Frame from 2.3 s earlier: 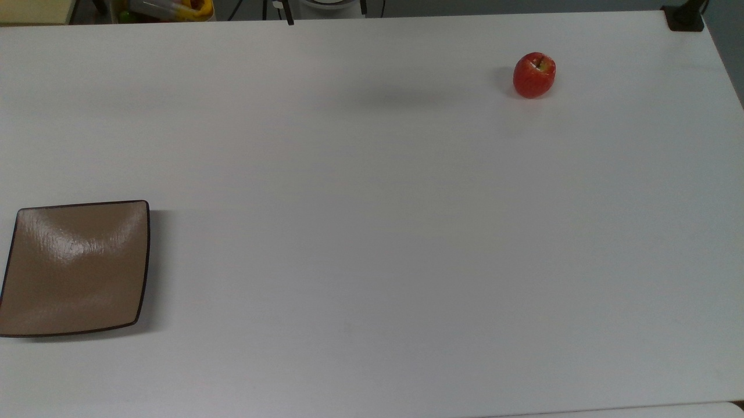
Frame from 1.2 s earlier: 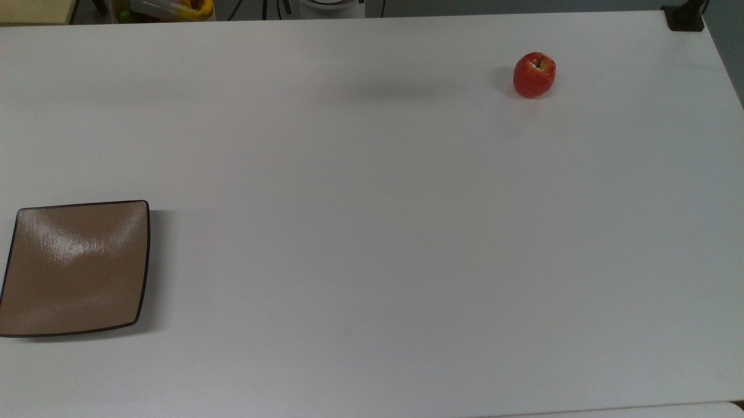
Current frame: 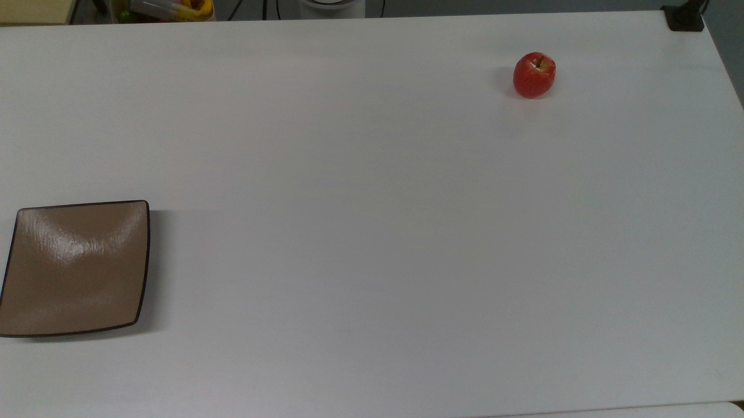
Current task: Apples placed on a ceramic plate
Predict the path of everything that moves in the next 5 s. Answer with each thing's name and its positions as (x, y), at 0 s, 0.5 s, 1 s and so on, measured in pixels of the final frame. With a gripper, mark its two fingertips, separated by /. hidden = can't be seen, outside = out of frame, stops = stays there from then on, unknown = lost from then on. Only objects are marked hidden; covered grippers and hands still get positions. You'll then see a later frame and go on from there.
red apple: (535, 75) (535, 75) (535, 75) (535, 75) (535, 75) (535, 75) (535, 75) (535, 75) (532, 75) (516, 70) (462, 56)
gripper: outside outside outside (531, 37)/(566, 14) (525, 59)/(558, 37) (523, 68)/(554, 46) (522, 79)/(551, 59) (520, 88)/(548, 68) (522, 88)/(544, 72) (499, 81)/(528, 70) (441, 55)/(485, 48)

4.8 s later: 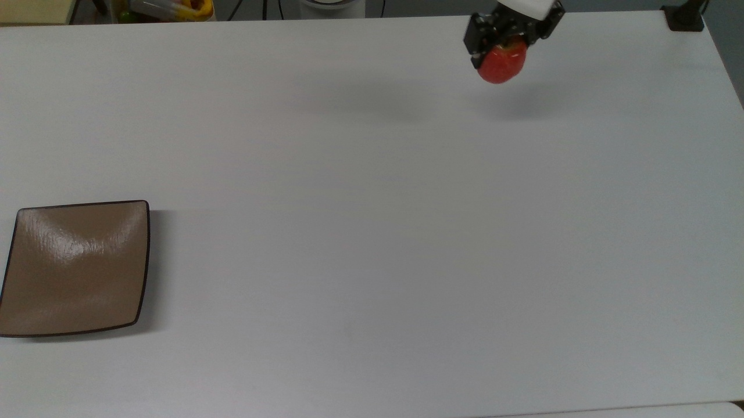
red apple: (501, 59) (405, 60) (293, 91) (185, 160) (113, 225) (87, 250) (87, 255) (85, 252) (72, 249) stops
gripper: (476, 64)/(514, 56) (382, 63)/(430, 55) (269, 91)/(319, 83) (155, 167)/(209, 166) (91, 229)/(141, 234) (64, 250)/(110, 258) (62, 258)/(112, 267) (56, 256)/(116, 266) (28, 239)/(93, 252) (46, 117)/(117, 127) outside

